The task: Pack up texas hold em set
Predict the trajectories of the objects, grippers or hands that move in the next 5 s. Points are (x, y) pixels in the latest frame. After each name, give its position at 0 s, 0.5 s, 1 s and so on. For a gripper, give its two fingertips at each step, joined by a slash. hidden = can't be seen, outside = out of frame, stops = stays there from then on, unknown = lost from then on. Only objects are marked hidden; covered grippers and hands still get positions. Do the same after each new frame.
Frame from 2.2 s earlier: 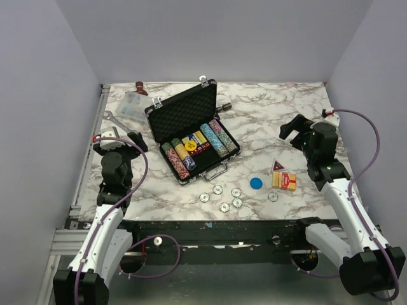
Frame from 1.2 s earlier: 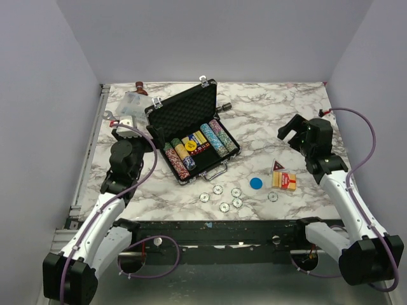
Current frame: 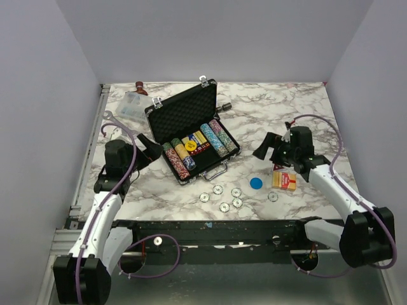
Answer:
red and yellow card box: (284, 181) (284, 181) (284, 181) (281, 180) (271, 175) (263, 169) (254, 163) (248, 166) (241, 169) stops
robot's left gripper: (147, 156)/(163, 147) (191, 168)/(208, 170) (208, 150)/(225, 156) (207, 158)/(223, 166) (208, 160)/(223, 168) (208, 162)/(223, 169) (207, 168)/(223, 173) (207, 172)/(224, 177) (232, 159)/(250, 169) (233, 162)/(250, 174) (235, 165)/(250, 177)
robot's right gripper: (254, 154)/(271, 158) (247, 164)/(266, 170) (285, 163)/(301, 180) (281, 171)/(296, 187) (253, 167)/(269, 178) (247, 159)/(266, 167) (248, 154)/(266, 160) (242, 159)/(260, 165) (285, 153)/(297, 166) (292, 154)/(305, 168) (293, 154)/(306, 168)

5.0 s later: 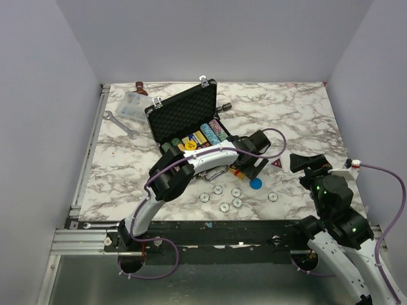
red and yellow card box: (240, 170) (229, 166) (217, 161) (207, 157) stops
robot's left gripper: (235, 165)/(250, 177) (238, 165)/(247, 173) (232, 156)/(241, 167) (195, 145)/(205, 155) (197, 148)/(205, 159) (201, 149)/(209, 160) (199, 146)/(210, 160) (201, 140)/(211, 147) (205, 145)/(214, 149) (207, 149)/(215, 153) (202, 150)/(215, 156)
robot's right gripper: (293, 154)/(306, 168) (292, 154)/(305, 168) (292, 154)/(305, 168) (291, 154)/(304, 168) (288, 154)/(302, 168) (286, 155)/(301, 168) stops

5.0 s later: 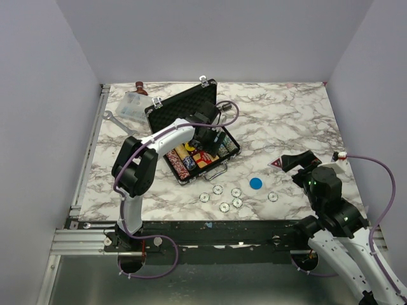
robot's left gripper: (201, 150)/(215, 156) (204, 141)/(215, 143) (199, 144)/(205, 145) (191, 143)/(197, 144) (187, 143)/(194, 145) (183, 140)/(197, 143) (197, 131)/(214, 136) (203, 138)/(219, 144) (205, 139)/(221, 146) stops
robot's right gripper: (284, 156)/(299, 169) (281, 155)/(297, 168) (274, 156)/(291, 167) (273, 155)/(290, 167) (272, 157)/(289, 168) (262, 164)/(281, 174) (246, 179)/(267, 185) (248, 181)/(267, 186) (247, 182)/(265, 185) (247, 181)/(262, 184) (248, 181)/(259, 183)

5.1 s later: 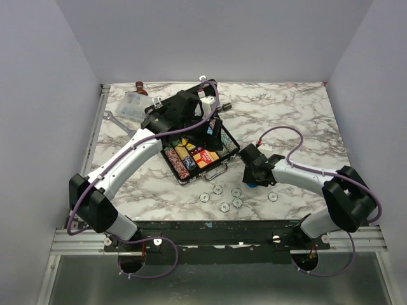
blue round button: (252, 182) (244, 168) (235, 163) (231, 162) (231, 161) (218, 152) (197, 142) (189, 139) stops
robot's left gripper: (207, 141)/(223, 148) (209, 142)/(222, 144) (219, 150)/(227, 147) (227, 159)/(231, 157) (230, 162)/(232, 162) (222, 154)/(222, 154) (197, 136)/(197, 136) (188, 143)/(188, 143) (189, 137)/(189, 137) (188, 137)/(188, 137) (181, 141)/(190, 136)
robot's right gripper: (247, 180)/(258, 182) (243, 167)/(253, 168) (231, 166)/(239, 163) (228, 166)/(236, 162) (227, 165)/(235, 161) (233, 162)/(249, 159) (241, 161)/(257, 161) (244, 163)/(260, 164) stops

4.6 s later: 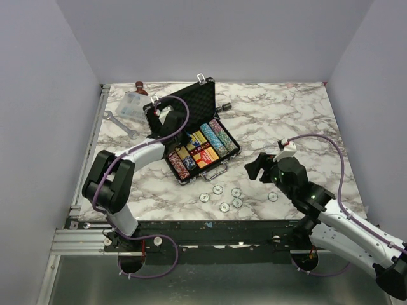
robot's left gripper: (187, 137)/(188, 137) (181, 141)/(190, 135) (176, 147)/(189, 139) (191, 138)/(205, 136) (198, 129)/(212, 132) (196, 130)/(211, 134) (197, 131)/(211, 135) stops
robot's right gripper: (246, 165)/(262, 165) (246, 165)/(261, 166) (248, 167)/(267, 171) (272, 156)/(291, 167) (270, 158)/(289, 168) (270, 160)/(287, 171) (272, 159)/(286, 171) (274, 160)/(286, 171) (275, 161)/(285, 170) (275, 163)/(282, 170) (262, 161)/(280, 171)

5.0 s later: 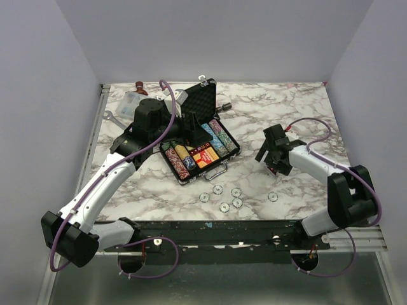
red and black triangular button: (273, 170) (273, 170) (272, 169) (271, 168) (259, 162) hidden hidden hidden (207, 155) stops
robot's left gripper: (199, 133)/(212, 137) (201, 133)/(213, 137) (201, 134)/(214, 138) (201, 134)/(214, 138) (201, 134)/(214, 138) (177, 125)/(194, 126) (151, 120)/(170, 115) (153, 122)/(172, 117) (161, 124)/(178, 121) (183, 131)/(199, 131) (203, 125)/(220, 132)
robot's right gripper: (261, 161)/(280, 171) (260, 162)/(279, 170) (261, 165)/(278, 171) (262, 164)/(276, 169) (258, 161)/(271, 165) (214, 153)/(227, 150) (202, 158)/(212, 151) (200, 163)/(211, 152) (209, 166)/(226, 156) (246, 173)/(267, 180) (262, 169)/(282, 179)

